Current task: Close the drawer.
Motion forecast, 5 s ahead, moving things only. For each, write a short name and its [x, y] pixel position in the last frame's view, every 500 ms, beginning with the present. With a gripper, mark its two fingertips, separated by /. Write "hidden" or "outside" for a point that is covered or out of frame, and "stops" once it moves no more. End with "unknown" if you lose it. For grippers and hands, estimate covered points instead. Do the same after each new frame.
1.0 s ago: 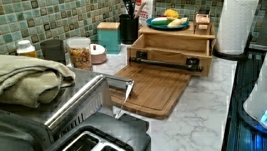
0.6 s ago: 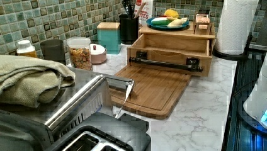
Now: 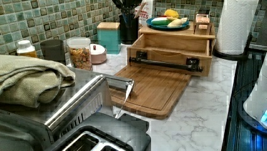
wooden drawer with black handle: [171, 53] [171, 53] [171, 53] [171, 53] [171, 53] [171, 53] [172, 52] [174, 48] [176, 42] [177, 40] [177, 40]
black robot gripper: [129, 29]/[130, 28] [130, 45]/[132, 44] [134, 55]/[136, 54] [139, 64]/[140, 63] [146, 70]/[148, 69] [154, 76]/[156, 75] [159, 74]/[160, 73] [162, 68]/[164, 67] [166, 59]/[168, 58] [169, 54]/[170, 54] [169, 53]/[171, 53]

